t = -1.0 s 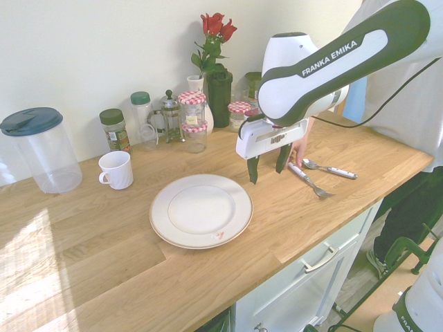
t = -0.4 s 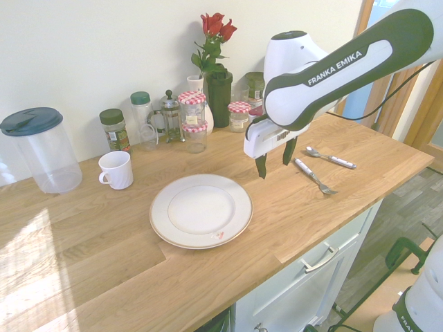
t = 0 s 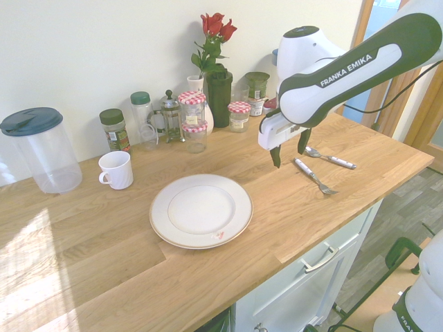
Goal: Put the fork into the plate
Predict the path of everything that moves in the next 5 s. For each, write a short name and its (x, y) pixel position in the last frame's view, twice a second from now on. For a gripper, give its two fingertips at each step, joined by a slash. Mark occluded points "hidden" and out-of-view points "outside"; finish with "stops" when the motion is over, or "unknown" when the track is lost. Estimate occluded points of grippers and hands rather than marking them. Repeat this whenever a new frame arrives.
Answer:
fork with white handle: (316, 177) (316, 177) (316, 177) (316, 177) (316, 177) (317, 177) (318, 177) (310, 174) (273, 164) (238, 156) (233, 175)
robot gripper: (278, 167)/(301, 154) (296, 175)/(319, 162) (300, 178)/(325, 168) (300, 175)/(326, 167) (304, 171)/(325, 167) (308, 171)/(320, 169) (311, 171)/(318, 170) (303, 168)/(310, 166) (265, 156)/(272, 155) (229, 147)/(236, 145) (222, 167)/(228, 164)

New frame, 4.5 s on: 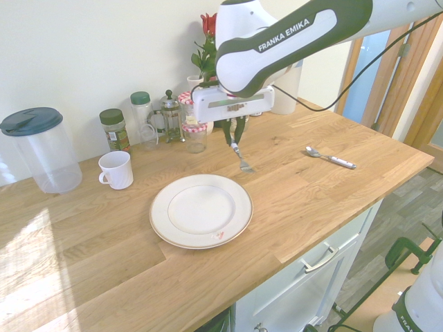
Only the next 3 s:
fork with white handle: (239, 154) (233, 174) (227, 193) (223, 212) (230, 221) (233, 223) (234, 223)
robot gripper: (230, 145)/(236, 144) (223, 165)/(229, 163) (215, 185)/(222, 183) (209, 205)/(216, 201) (216, 214)/(224, 211) (219, 217)/(227, 212) (220, 215)/(228, 211)

